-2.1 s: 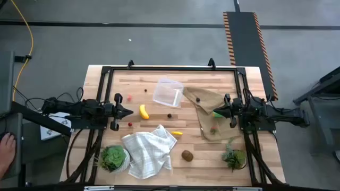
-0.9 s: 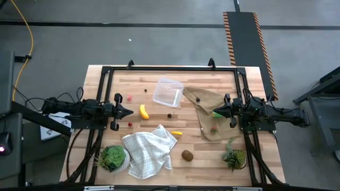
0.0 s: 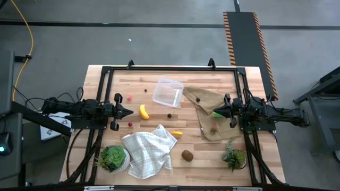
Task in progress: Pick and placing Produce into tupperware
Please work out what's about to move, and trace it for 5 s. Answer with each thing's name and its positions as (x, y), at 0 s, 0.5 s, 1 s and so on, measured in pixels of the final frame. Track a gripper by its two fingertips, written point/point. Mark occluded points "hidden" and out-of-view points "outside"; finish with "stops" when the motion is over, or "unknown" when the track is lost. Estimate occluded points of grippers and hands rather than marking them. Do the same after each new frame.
robot's right gripper: (213, 110)/(213, 110) (213, 111)/(213, 110) (213, 109)/(213, 109) (213, 103)/(213, 103) (236, 77)/(236, 77) (224, 90)/(226, 87) (220, 110)/(222, 105) (222, 118)/(223, 112) (218, 118)/(219, 107) stops

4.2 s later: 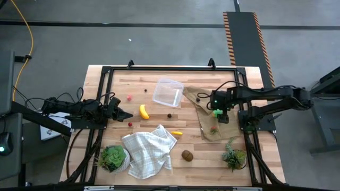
green toy vegetable with yellow end: (219, 113) (219, 113) (219, 113) (219, 113) (219, 113) (219, 113) (219, 113) (214, 111) (198, 102) (188, 86) (190, 66)
robot's right gripper: (217, 117)/(218, 106) (218, 118)/(218, 108) (218, 120)/(218, 110) (218, 119)/(219, 109) (219, 119)/(219, 111) (219, 119)/(220, 111) (219, 118)/(219, 112) (212, 116)/(213, 110) (196, 108)/(197, 102) (183, 92)/(184, 86) (184, 70)/(186, 62)

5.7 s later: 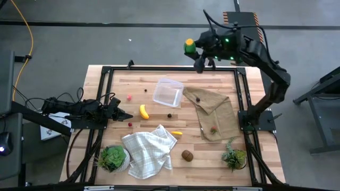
green toy vegetable with yellow end: (190, 47) (186, 43) (172, 63) (164, 76) (163, 84) (164, 88) (165, 90) (165, 89) (165, 89) (165, 90) (164, 93)
robot's right gripper: (185, 53)/(189, 46) (182, 50)/(186, 43) (171, 70)/(173, 63) (164, 84)/(165, 77) (164, 90)/(165, 84) (165, 95)/(166, 90) (166, 97)/(167, 92) (166, 95)/(168, 90) (167, 97)/(169, 91) stops

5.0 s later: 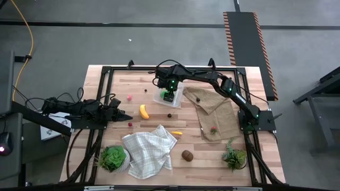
robot's right gripper: (168, 98)/(170, 92) (169, 98)/(170, 92) (165, 94)/(167, 88) (161, 85)/(164, 78) (165, 76)/(168, 69) (187, 66)/(190, 58) (204, 63)/(207, 54) (209, 71)/(211, 61) (205, 83)/(208, 76) (213, 98)/(218, 96) (216, 112)/(223, 113)

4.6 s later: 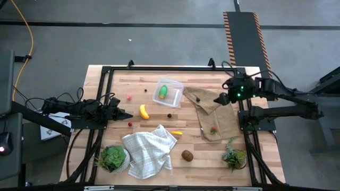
robot's right gripper: (214, 101)/(219, 100) (216, 114)/(223, 116) (217, 122)/(225, 124) (212, 125)/(221, 128) (212, 125)/(221, 129) (211, 127)/(219, 130) (212, 124)/(220, 127) (211, 121)/(219, 124) (211, 126)/(219, 129) stops

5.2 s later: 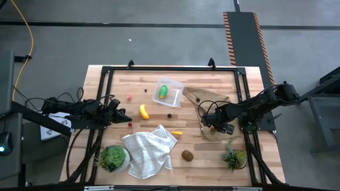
red strawberry with green leaves: (214, 131) (214, 131) (214, 131) (214, 131) (214, 131) (214, 130) (212, 129) (208, 127) (201, 120) (188, 108) (177, 99)
robot's right gripper: (210, 128)/(216, 131) (210, 128)/(216, 131) (210, 128)/(216, 131) (210, 128)/(217, 131) (211, 129)/(218, 132) (212, 130)/(217, 132) (212, 130)/(216, 131) (208, 127)/(212, 129) (197, 123)/(201, 124) (183, 114)/(186, 115) (177, 97)/(179, 99)

